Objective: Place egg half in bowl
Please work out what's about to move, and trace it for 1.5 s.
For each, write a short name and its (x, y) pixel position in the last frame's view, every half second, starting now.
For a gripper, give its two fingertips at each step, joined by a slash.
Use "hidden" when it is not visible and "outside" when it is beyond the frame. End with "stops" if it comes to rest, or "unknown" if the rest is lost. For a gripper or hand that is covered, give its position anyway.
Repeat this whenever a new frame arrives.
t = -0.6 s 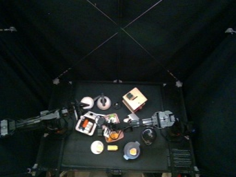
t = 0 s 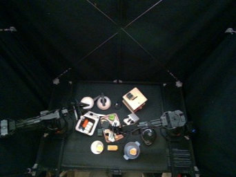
white egg half: (108, 130) (118, 140) (127, 148) (130, 150)
robot's right gripper: (106, 137)/(108, 130) (116, 146)/(117, 139) (128, 153)/(127, 146) (128, 154)/(128, 145)

